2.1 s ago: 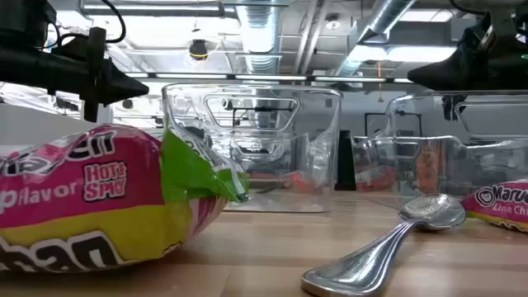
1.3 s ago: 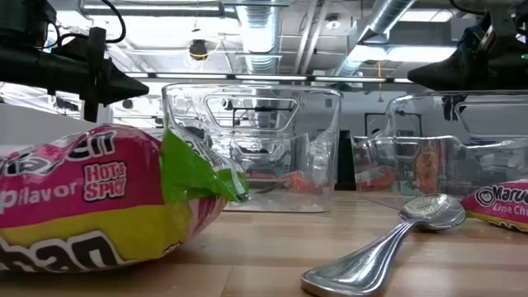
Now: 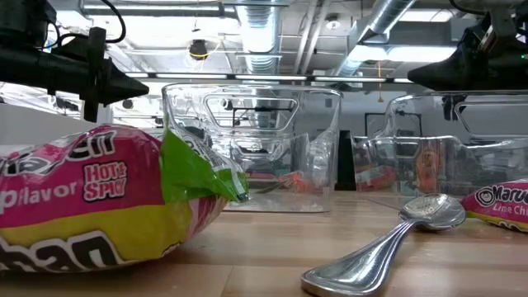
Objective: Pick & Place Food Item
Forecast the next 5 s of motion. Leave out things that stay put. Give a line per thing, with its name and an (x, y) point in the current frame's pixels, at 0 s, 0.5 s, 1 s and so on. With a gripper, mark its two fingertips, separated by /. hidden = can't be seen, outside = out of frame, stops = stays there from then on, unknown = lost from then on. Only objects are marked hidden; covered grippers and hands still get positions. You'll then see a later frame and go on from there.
robot's left gripper: (149, 92)/(149, 92) (149, 92)/(149, 92) (149, 92)/(149, 92) (149, 92)/(149, 92) (149, 92)/(149, 92) (148, 61)/(148, 61) outside (124, 3)/(124, 3) (139, 16)/(139, 15) (147, 25)/(147, 24) (147, 25)/(147, 24)
robot's right gripper: (407, 77)/(407, 77) (407, 77)/(407, 77) (407, 77)/(407, 77) (407, 77)/(407, 77) (407, 77)/(407, 77) (409, 55)/(409, 55) outside outside outside outside (437, 40)/(437, 40)

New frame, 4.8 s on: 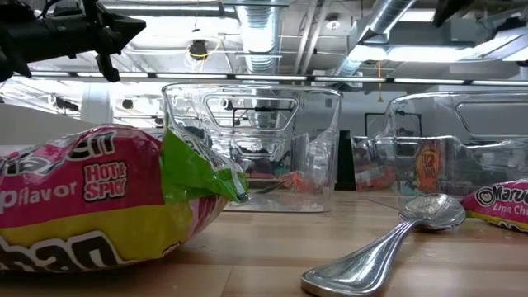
brown and orange snack bag: (428, 166) (428, 166) (428, 166) (428, 166) (428, 166) (428, 166) (428, 166) (428, 166) (428, 166) (429, 164) (430, 148)
robot's right gripper: (439, 26)/(439, 26) (439, 70)/(439, 70) (436, 100)/(436, 100) (425, 108)/(436, 106) (417, 107)/(430, 106) (425, 129)/(439, 128) (419, 134)/(432, 133) (418, 149)/(431, 149) (423, 148)/(429, 148) (428, 146)/(428, 146) (429, 125)/(429, 125)

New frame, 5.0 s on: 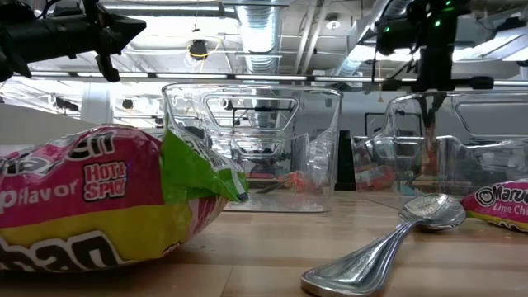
brown and orange snack bag: (430, 148) (434, 118) (428, 96) (416, 77) (419, 76) (427, 86) (440, 123) (440, 149) (442, 156) stops
robot's right gripper: (429, 125)/(429, 125) (436, 99)/(436, 99) (432, 72)/(432, 72) (423, 52)/(423, 52) (430, 44)/(430, 44) (428, 61)/(428, 61) (439, 99)/(439, 99) (437, 125)/(437, 125) (438, 128)/(439, 128) (435, 116)/(448, 119) (411, 51)/(422, 59)

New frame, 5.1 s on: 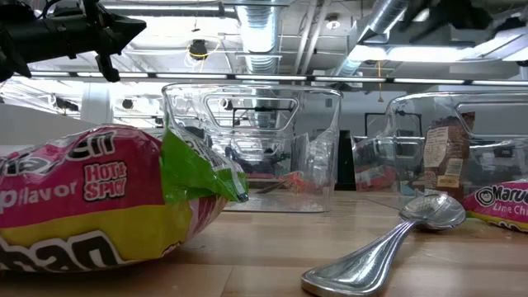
robot's left gripper: (147, 25)/(147, 25) (147, 25)/(147, 24) (138, 11)/(138, 10) outside outside (208, 19)/(208, 19) (159, 112)/(159, 112) (141, 131)/(143, 130) (124, 142)/(134, 141) (117, 145)/(126, 145) (96, 168)/(103, 169)
robot's right gripper: (401, 34)/(410, 43) (387, 3)/(393, 15) (394, 2)/(399, 15) (396, 7)/(401, 20) stops

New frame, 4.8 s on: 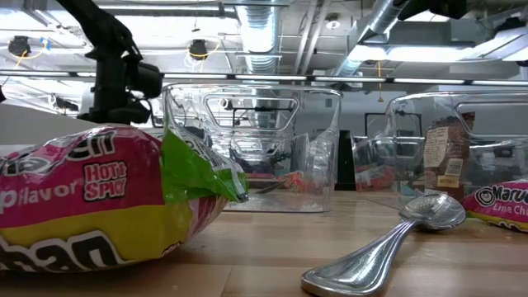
robot's left gripper: (102, 160)/(110, 160) (100, 170)/(107, 171) (101, 170)/(108, 171) (102, 170)/(109, 171) (103, 171)/(110, 171) (110, 173)/(119, 173) (112, 169)/(119, 169) (127, 158)/(136, 156) (124, 164)/(133, 162) (112, 166)/(120, 165) (114, 165)/(117, 166)

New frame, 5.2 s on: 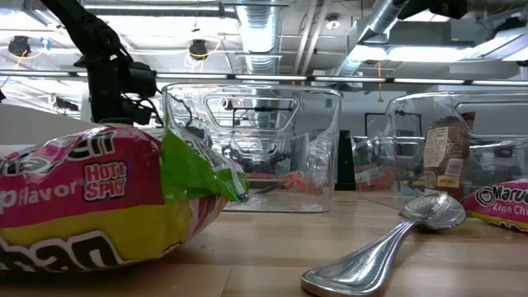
robot's left gripper: (113, 165)/(116, 166) (107, 168)/(108, 170) (109, 174)/(109, 176) (109, 174)/(109, 176) (115, 174)/(115, 174) (125, 152)/(125, 152) (131, 124)/(131, 124) (124, 152)/(124, 152) (128, 163)/(128, 163) (140, 154)/(140, 154) (135, 154)/(135, 154)

